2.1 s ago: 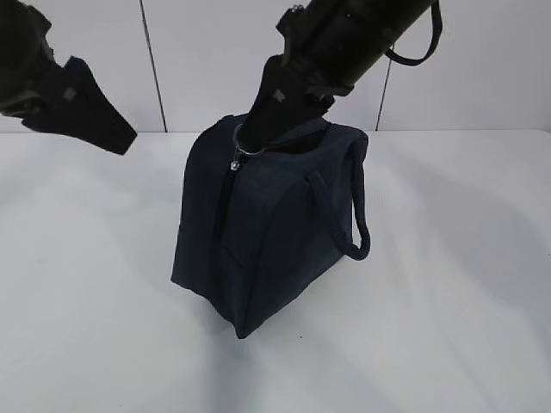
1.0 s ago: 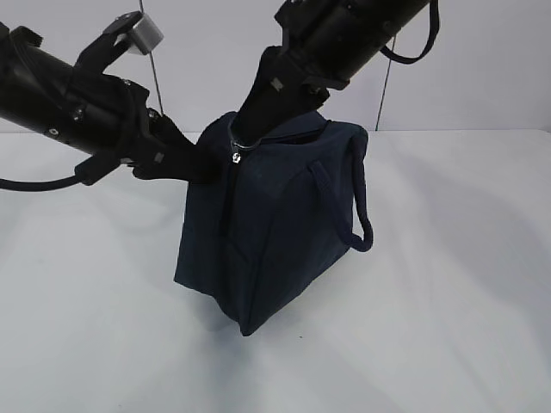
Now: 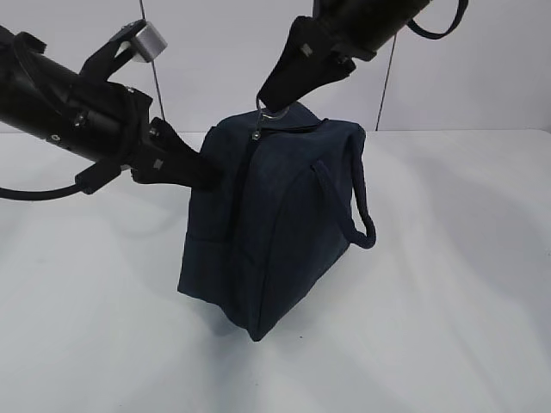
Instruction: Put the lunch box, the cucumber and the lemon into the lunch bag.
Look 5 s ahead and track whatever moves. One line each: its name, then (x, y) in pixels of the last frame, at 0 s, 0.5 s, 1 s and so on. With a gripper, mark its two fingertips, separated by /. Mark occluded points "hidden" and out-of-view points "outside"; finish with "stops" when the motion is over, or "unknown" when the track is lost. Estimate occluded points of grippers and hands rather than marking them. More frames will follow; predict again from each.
navy fabric lunch bag: (271, 214) (268, 218) (260, 220) (257, 218) (259, 215) (261, 212) (262, 211) (260, 212) (257, 213) (255, 211) (252, 210)
robot's left gripper: (220, 182)/(220, 182) (216, 191)/(216, 191) (191, 198)/(191, 198) (193, 194)/(194, 194) (205, 180)/(205, 180) (204, 177)/(205, 177) (206, 179)/(206, 179) (206, 181)/(206, 181) (206, 184)/(206, 184) stops
robot's right gripper: (270, 99)/(270, 99) (300, 107)/(301, 107) (295, 112)/(295, 112) (295, 112)/(295, 112) (293, 127)/(294, 127) (279, 138)/(279, 138) (293, 143)/(293, 143) (308, 129)/(308, 129) (308, 106)/(308, 105) (317, 91)/(318, 91) (319, 93)/(320, 93)

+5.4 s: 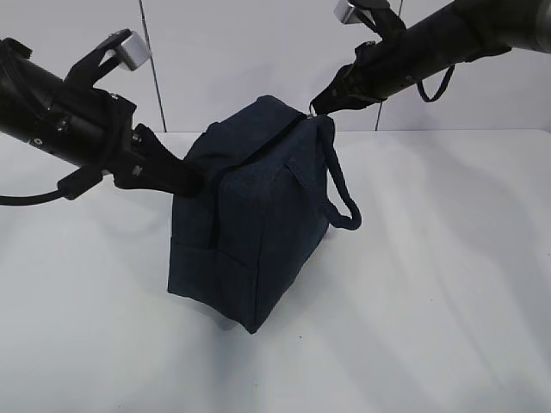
navy fabric lunch bag: (251, 209) (249, 212) (248, 214) (247, 216) (244, 218) (242, 221) (241, 222) (240, 222) (238, 221) (233, 213) (231, 201)
robot's left gripper: (202, 188)/(203, 188) (196, 185)/(198, 187) (171, 162)/(191, 170) (180, 66)/(203, 68) (217, 88)/(236, 88) (255, 103)/(273, 103) (260, 106)/(275, 105) (269, 115)/(271, 115) (274, 116)/(275, 116) (271, 106)/(271, 106) (273, 99)/(274, 99)
robot's right gripper: (318, 106)/(319, 106) (312, 112)/(312, 111) (309, 113)/(310, 113) (308, 115)/(309, 114) (307, 115)/(308, 115) (305, 115)/(305, 115) (304, 115)/(304, 115) (305, 115)/(305, 115) (305, 117)/(305, 117) (315, 104)/(316, 104) (327, 96)/(327, 96)

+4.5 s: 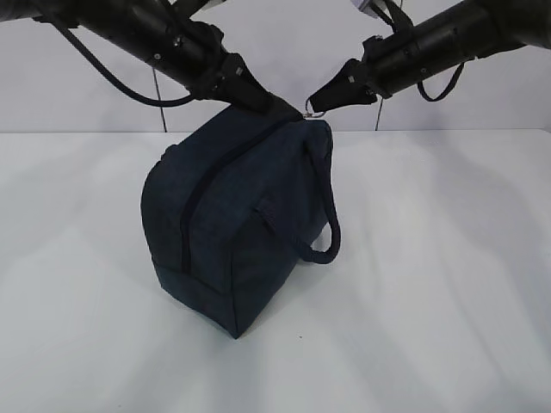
navy fabric lunch bag: (233, 213) (230, 202) (245, 187) (259, 173) (267, 157) (259, 146) (253, 145) (248, 154) (247, 162) (259, 163) (269, 160)
robot's left gripper: (271, 108)/(271, 108) (273, 100)/(273, 100) (286, 90)/(286, 90) (306, 73)/(307, 73) (312, 55)/(312, 56) (313, 36)/(314, 37) (310, 35)/(311, 36) (304, 47)/(304, 47) (292, 59)/(293, 59) (300, 62)/(300, 62) (321, 51)/(322, 51)
robot's right gripper: (315, 104)/(315, 104) (326, 96)/(326, 96) (331, 78)/(332, 78) (332, 73)/(333, 73) (325, 77)/(326, 77) (325, 79)/(325, 79) (325, 81)/(325, 81) (326, 85)/(326, 85) (327, 78)/(327, 78) (324, 58)/(324, 58) (325, 68)/(325, 68)

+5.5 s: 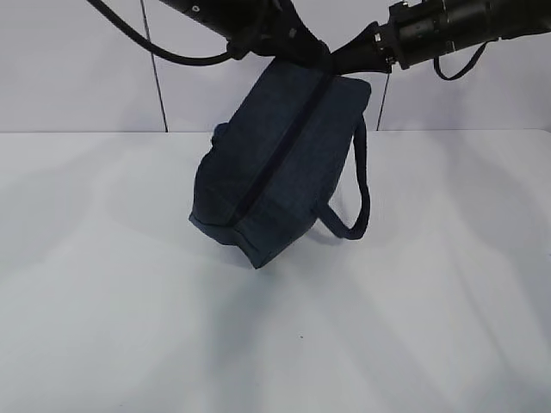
navy fabric lunch bag: (279, 158) (253, 176) (227, 194) (206, 208) stops
robot's left gripper: (323, 49)/(324, 49) (300, 75)/(301, 75) (268, 109)/(269, 110) (228, 120)/(255, 127) (192, 76)/(226, 81) (117, 23)/(159, 27) (2, 58)/(45, 66) outside outside outside outside
robot's right gripper: (324, 67)/(325, 67) (322, 63)/(332, 64) (332, 54)/(344, 55) (337, 55)/(350, 55) (378, 38)/(397, 36) outside (489, 31)/(525, 21) outside outside stops

